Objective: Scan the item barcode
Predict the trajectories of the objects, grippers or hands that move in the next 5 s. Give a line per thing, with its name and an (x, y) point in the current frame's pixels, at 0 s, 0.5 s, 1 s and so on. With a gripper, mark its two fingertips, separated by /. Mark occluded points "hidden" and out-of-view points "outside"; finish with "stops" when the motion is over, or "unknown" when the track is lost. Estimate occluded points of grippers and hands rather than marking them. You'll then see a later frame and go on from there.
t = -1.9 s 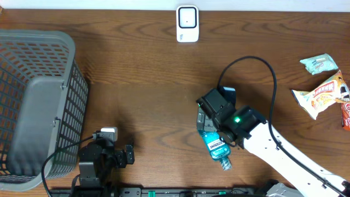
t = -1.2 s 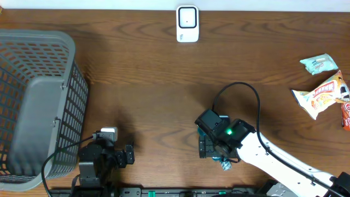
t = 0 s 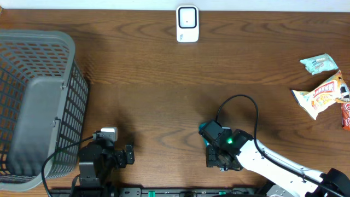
blue Listerine mouthwash bottle: (214, 143) (209, 132) (207, 128) (206, 128) (204, 128) (201, 128) (199, 132) (199, 141) (200, 145) (198, 146) (205, 153)
robot's right gripper: (210, 160)/(225, 161) (200, 144)/(216, 145) (202, 151)/(227, 150) (209, 149)/(217, 149) (203, 147)/(216, 146) (204, 149)/(209, 148) (209, 135)/(213, 134) (202, 127)/(228, 121) (191, 152)/(214, 143) (193, 154)/(204, 150) (202, 158)/(210, 156)

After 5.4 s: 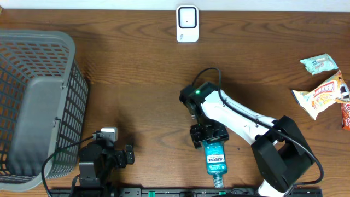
blue Listerine mouthwash bottle: (215, 159) (218, 161) (216, 159) (206, 143) (196, 127) (195, 125) (190, 123) (190, 123) (190, 123) (190, 123) (186, 126)
robot's right gripper: (199, 150)/(216, 145) (207, 160)/(227, 156) (215, 158)/(220, 158) (179, 135)/(183, 134) (186, 121)/(196, 119) (191, 126)/(196, 125) (187, 117)/(196, 114) (186, 118)/(198, 114) (174, 117)/(187, 99) (175, 123)/(184, 108) (174, 121)/(177, 115)

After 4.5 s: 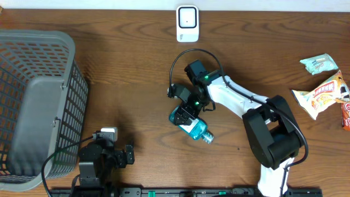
blue Listerine mouthwash bottle: (190, 123) (185, 126) (184, 130) (184, 130) (184, 130) (185, 132) (185, 135) (185, 140) (184, 133) (185, 115) (180, 112)
robot's right gripper: (175, 123)/(183, 108) (174, 120)/(177, 115) (178, 124)/(189, 108) (172, 96)/(197, 103) (179, 113)/(198, 130) (186, 116)/(198, 133) (192, 128)/(200, 140) (196, 139)/(198, 142) (195, 135)/(198, 139) (202, 91)/(203, 93) (185, 82)/(196, 90)

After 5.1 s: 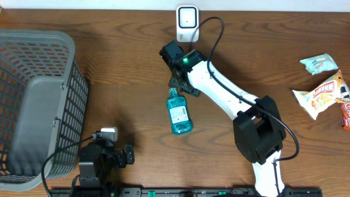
blue Listerine mouthwash bottle: (179, 113) (179, 113) (179, 113) (183, 108) (184, 103) (183, 101) (185, 99) (196, 92) (213, 82) (219, 73) (215, 71)
robot's right gripper: (178, 83)/(195, 89) (159, 101)/(180, 95) (167, 107)/(182, 98) (181, 104)/(183, 102) (179, 102)/(182, 101) (178, 97)/(181, 96) (180, 97)/(183, 95) (189, 91)/(193, 89) (217, 88)/(219, 86) (218, 70)/(219, 68) (215, 70)/(216, 68)

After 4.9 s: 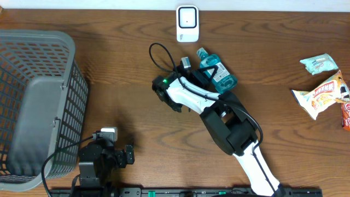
blue Listerine mouthwash bottle: (217, 71) (208, 73) (196, 59) (200, 62) (206, 74) (198, 46) (193, 39) (196, 22) (195, 22) (194, 18) (215, 25)
robot's right gripper: (215, 70)/(216, 68) (206, 71)/(207, 69) (195, 57)/(196, 55) (199, 61)/(202, 59) (206, 74)/(210, 72) (194, 42)/(198, 43) (190, 39)/(193, 39) (199, 15)/(201, 16) (198, 20)/(199, 21) (194, 12)/(195, 13) (224, 15)/(225, 17)

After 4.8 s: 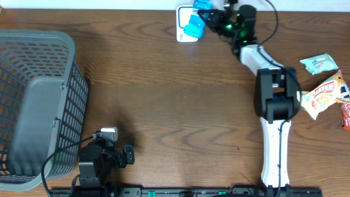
blue Listerine mouthwash bottle: (198, 16) (239, 39) (264, 53) (264, 53) (264, 53) (269, 50) (269, 45) (268, 42) (268, 42) (267, 43) (265, 43)
yellow snack bag: (324, 95) (324, 95) (324, 95) (324, 95) (324, 95) (324, 95) (325, 96) (326, 98) (327, 99) stops
pale teal wipes packet: (319, 64) (319, 64) (319, 64) (319, 64) (319, 64) (319, 64) hidden hidden (326, 62) stops
robot's right gripper: (203, 11)/(204, 13) (270, 26)/(270, 26) (316, 51)/(326, 56) (256, 42)/(280, 51) (254, 54)/(274, 65) (271, 49)/(277, 52) (308, 73)/(324, 81) (271, 53)/(293, 62) (261, 44)/(283, 33) (256, 36)/(276, 22) (251, 41)/(269, 31)

